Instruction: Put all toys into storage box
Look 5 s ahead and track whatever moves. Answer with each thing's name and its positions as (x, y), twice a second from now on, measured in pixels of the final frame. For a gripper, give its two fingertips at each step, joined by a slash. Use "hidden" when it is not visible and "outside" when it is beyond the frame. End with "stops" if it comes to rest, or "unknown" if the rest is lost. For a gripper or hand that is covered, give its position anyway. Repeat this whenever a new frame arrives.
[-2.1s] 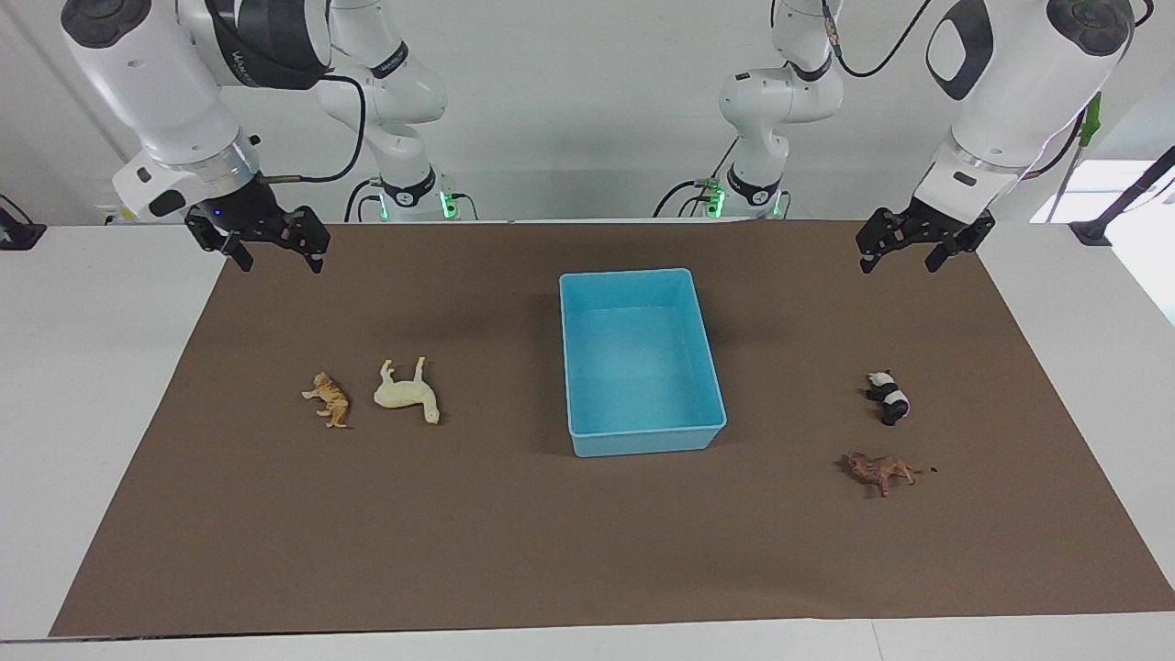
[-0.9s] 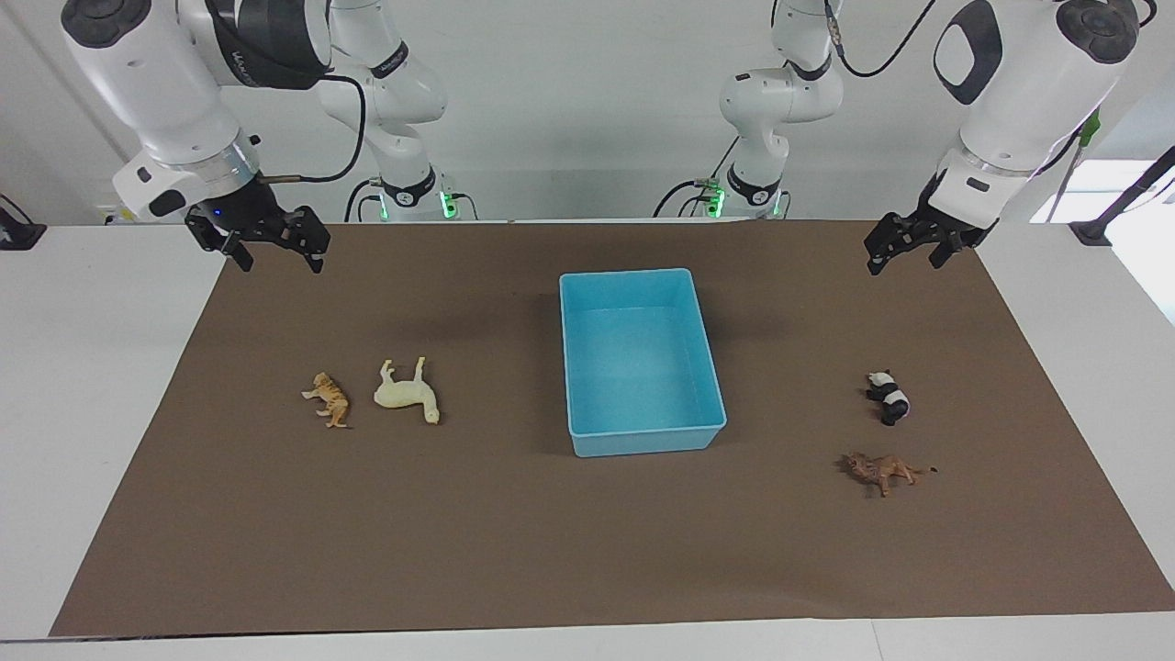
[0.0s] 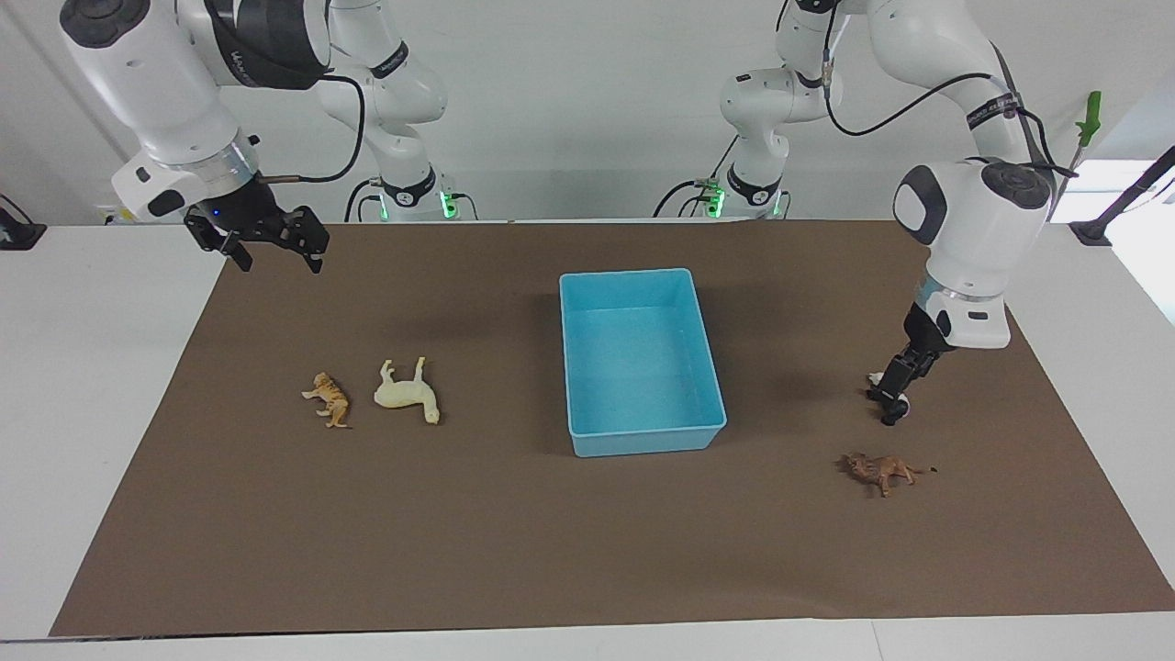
cream toy llama: (406, 391) (406, 391) (406, 391) (406, 391) (406, 391) (407, 392) (408, 383) (405, 360) (477, 319) (560, 318) (635, 361)
brown toy lion: (883, 472) (883, 472) (883, 472) (883, 472) (883, 472) (884, 471) (888, 469) (897, 466) (898, 461) (901, 455) (891, 442)
robot's left gripper: (896, 413)/(920, 382) (867, 464)/(865, 420) (881, 481)/(871, 436) (869, 478)/(860, 434) (879, 483)/(868, 440) (870, 484)/(860, 442) (868, 480)/(861, 452) (874, 481)/(870, 462) (875, 479)/(871, 459) (877, 472)/(873, 452) (876, 463)/(871, 443)
robot's right gripper: (248, 267)/(313, 268) (283, 315)/(347, 308) (367, 372)/(425, 365) (400, 416)/(455, 392) (412, 428)/(461, 403) (413, 425)/(455, 405) (423, 420)/(438, 414) (399, 402)/(415, 396) (514, 333)/(531, 329) (628, 329)/(644, 327) (600, 332)/(643, 328)

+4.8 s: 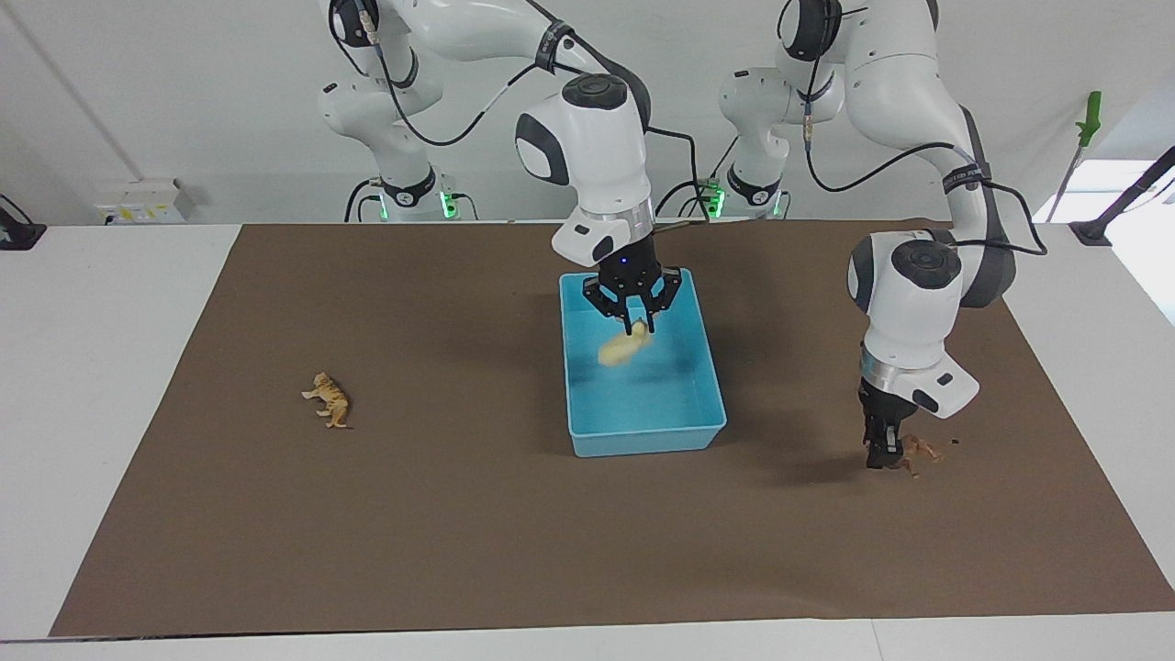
orange toy tiger: (329, 398) (329, 398) (329, 398) (329, 398) (329, 398) (329, 398) (329, 398) (329, 401) (328, 404) (358, 394) (519, 353)
cream toy llama: (626, 343) (647, 383) stops
brown toy lion: (905, 448) (872, 434) (757, 398) (655, 364) (615, 343) stops
robot's left gripper: (881, 466)/(877, 446) (820, 442)/(819, 423) (660, 384)/(667, 367) (606, 354)/(620, 337) (680, 364)/(708, 332) (832, 380)/(873, 358) (881, 380)/(929, 372) (869, 393)/(915, 388) (867, 394)/(911, 389) (874, 396)/(902, 393) (885, 393)/(912, 389)
robot's right gripper: (626, 333)/(648, 331) (522, 358)/(584, 350) (347, 417)/(409, 390) (306, 418)/(356, 384) (308, 407)/(356, 375) (307, 413)/(355, 383) (298, 414)/(345, 386) (313, 414)/(346, 393) (319, 412)/(336, 402) (368, 392)/(388, 382) (558, 341)/(578, 335)

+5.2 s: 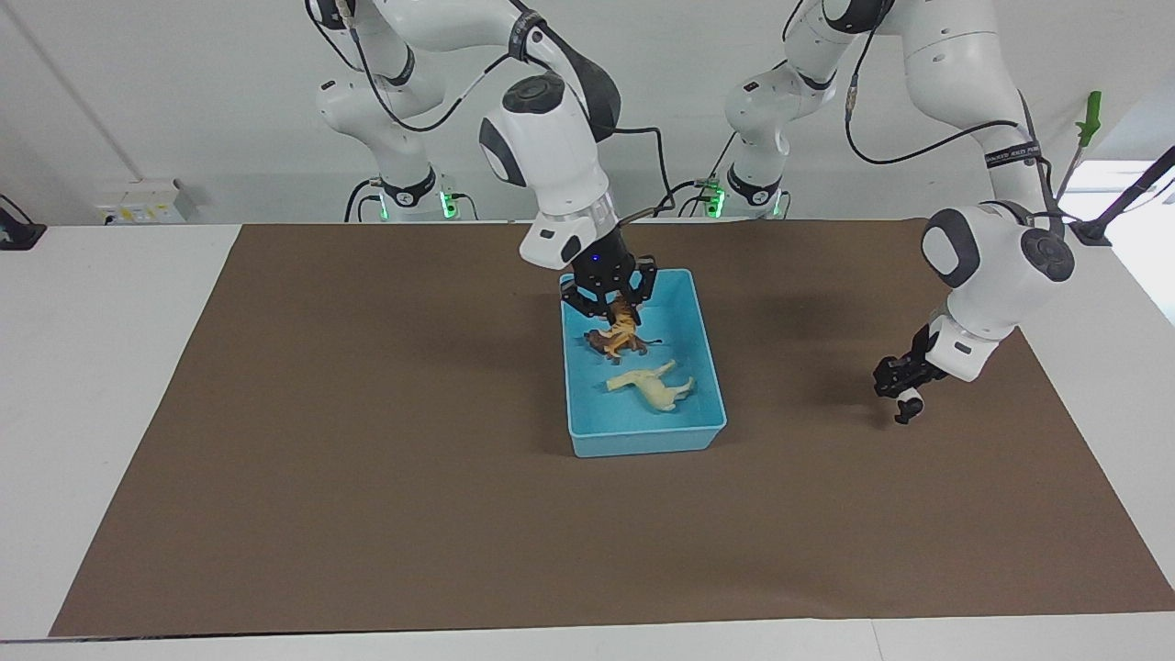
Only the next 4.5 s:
orange toy tiger: (622, 329) (599, 399) (600, 411) stops
black and white toy panda: (905, 395) (900, 395) (873, 395) (747, 370) (667, 379) (629, 396) stops
robot's left gripper: (885, 393)/(911, 389) (879, 392)/(904, 386) (819, 381)/(843, 370) (692, 369)/(714, 354) (635, 365)/(664, 347) (685, 367)/(720, 341) (790, 329)/(834, 308) (842, 298)/(893, 286) (854, 286)/(909, 282) (851, 290)/(908, 286)
robot's right gripper: (614, 331)/(634, 325) (571, 354)/(622, 343) (418, 364)/(481, 355) (295, 299)/(359, 291) (257, 291)/(324, 288) stops

